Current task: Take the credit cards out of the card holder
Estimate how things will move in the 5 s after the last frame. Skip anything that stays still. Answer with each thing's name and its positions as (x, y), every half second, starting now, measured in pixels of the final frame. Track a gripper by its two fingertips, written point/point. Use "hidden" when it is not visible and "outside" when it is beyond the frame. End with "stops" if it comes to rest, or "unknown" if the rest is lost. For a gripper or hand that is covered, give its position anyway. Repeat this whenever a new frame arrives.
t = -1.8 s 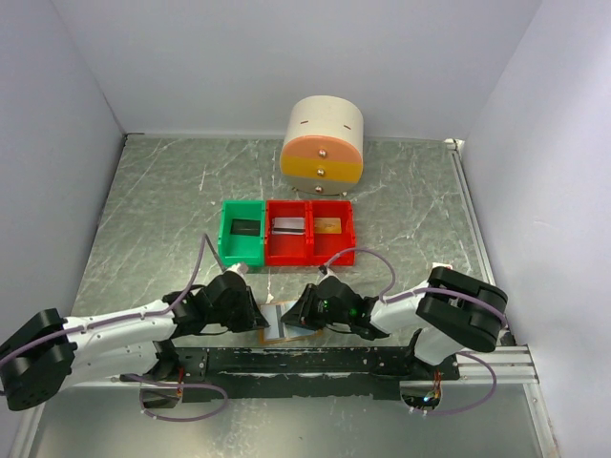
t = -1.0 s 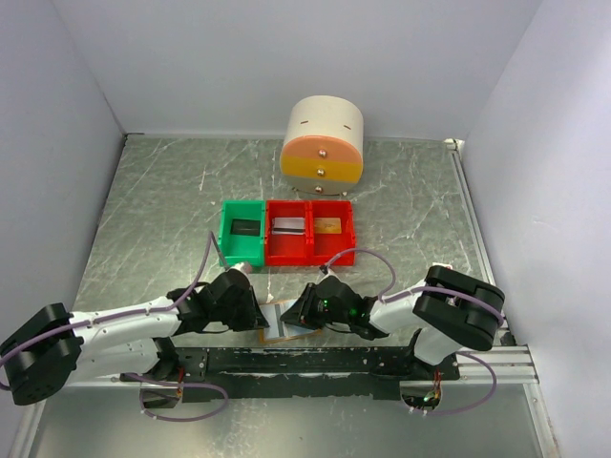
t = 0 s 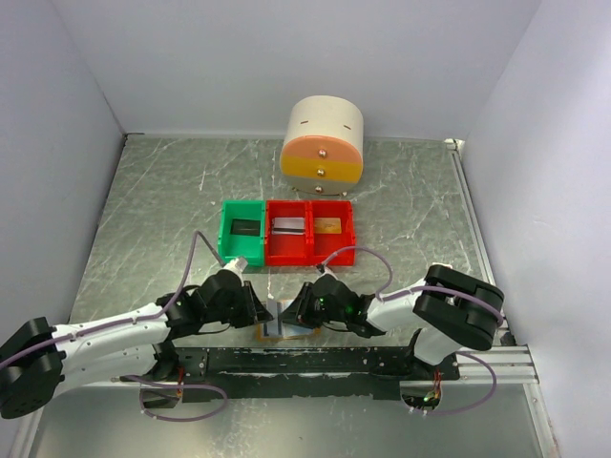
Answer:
robot's left gripper: (269, 318)/(272, 317) (266, 322)/(269, 320) (260, 323)/(261, 322) stops

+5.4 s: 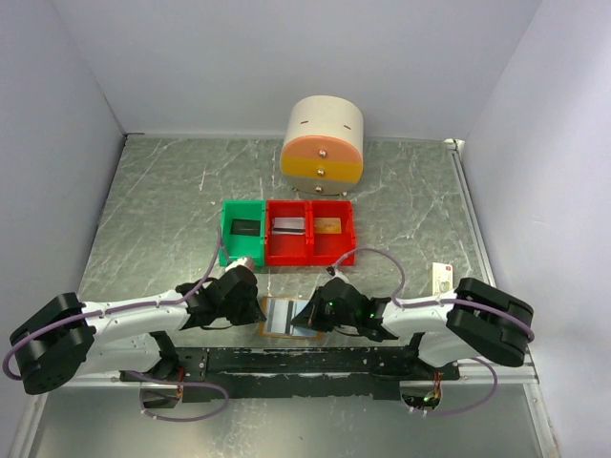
robot's left gripper: (264, 318)/(264, 318) (261, 318)/(263, 318) (267, 308)/(277, 307) (274, 318)/(277, 317) (271, 319)/(273, 319) (272, 319)/(272, 319) (267, 321)/(272, 320) (278, 316)/(283, 316) (284, 321)/(285, 321) stops
robot's right gripper: (293, 321)/(294, 321) (296, 321)/(297, 321) (296, 321)/(297, 321) (296, 320)/(298, 321) (294, 316)/(300, 319) (293, 318)/(294, 318) (305, 317)/(306, 318) (299, 316)/(300, 317) stops

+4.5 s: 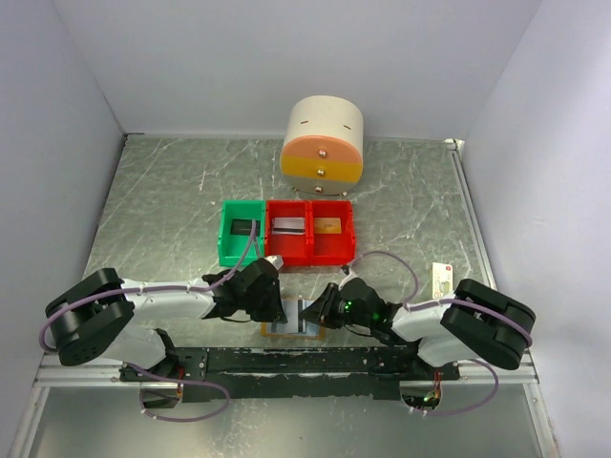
silver credit card with black stripe: (293, 316) (292, 316) (299, 311) (300, 301) (296, 286) (289, 258) (284, 229) hidden hidden hidden hidden
robot's left gripper: (284, 320)/(285, 320) (284, 321)/(284, 321) (270, 321)/(271, 321) (253, 310)/(271, 311) (213, 269)/(244, 262) (176, 250)/(209, 243) (174, 250)/(207, 243) stops
robot's right gripper: (300, 314)/(303, 315) (297, 315)/(299, 316) (303, 312)/(304, 312) (306, 302)/(306, 302) (299, 292)/(300, 292) (297, 268)/(298, 267) (299, 218)/(300, 217) (293, 221)/(293, 220) (288, 228)/(289, 227) (289, 221)/(289, 220) (289, 223)/(289, 219)

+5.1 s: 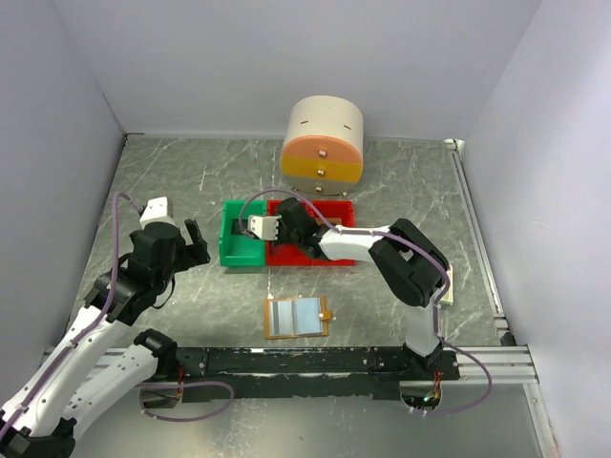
robot's right gripper: (289, 227)/(290, 219) (290, 234)/(291, 218) (285, 211)/(300, 192) (296, 246)/(314, 241) (276, 303)/(296, 299) (274, 308)/(294, 304) (269, 312)/(288, 307) (271, 310)/(285, 308) (270, 307)/(282, 308) (265, 313)/(286, 310) (267, 314)/(289, 311)

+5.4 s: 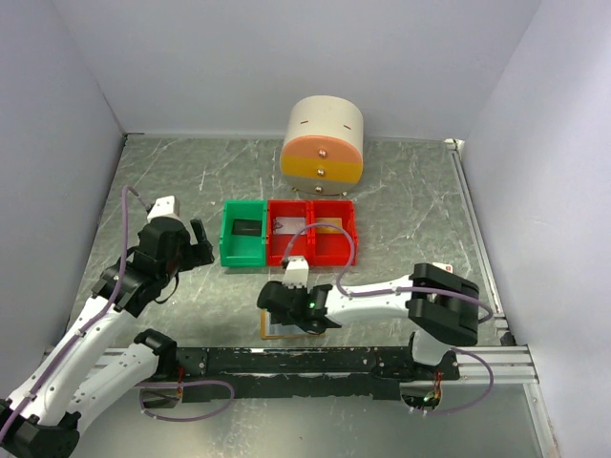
orange card holder: (292, 317) (288, 314) (287, 314) (287, 314) (286, 315) (284, 315) (284, 315) (284, 315) (281, 315) (278, 314) (276, 314)
robot's left gripper: (177, 252)/(210, 246) (181, 253)/(213, 247) (178, 252)/(210, 246) (178, 252)/(210, 246) (178, 252)/(210, 246) (179, 252)/(211, 246) (179, 252)/(211, 246) (182, 253)/(214, 247) (233, 295)/(250, 289) (242, 316)/(254, 311) (251, 323)/(261, 320)
robot's right gripper: (274, 312)/(288, 311) (260, 310)/(283, 308) (262, 311)/(283, 308) (264, 311)/(282, 309) (264, 310)/(282, 309) (261, 310)/(279, 308) (259, 310)/(279, 308) (261, 310)/(278, 308) (260, 309)/(276, 308) stops

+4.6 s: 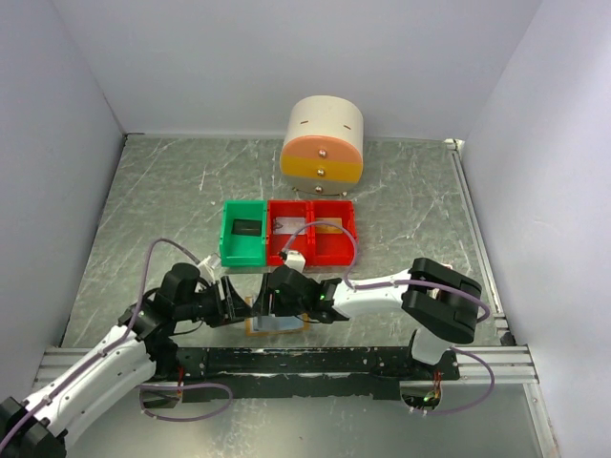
robot's left gripper: (244, 318)/(256, 313) (254, 322)/(262, 320) (262, 318)/(262, 318) (268, 312)/(278, 311) (284, 314)/(301, 316) (260, 304)/(284, 303) (259, 302)/(278, 299) (265, 313)/(279, 309) (274, 316)/(280, 314) stops
robot's right gripper: (255, 309)/(272, 309) (255, 309)/(272, 309) (258, 307)/(279, 307) (293, 300)/(316, 303) (310, 302)/(333, 307) (300, 304)/(316, 307) (289, 305)/(297, 306) (287, 308)/(294, 309) stops

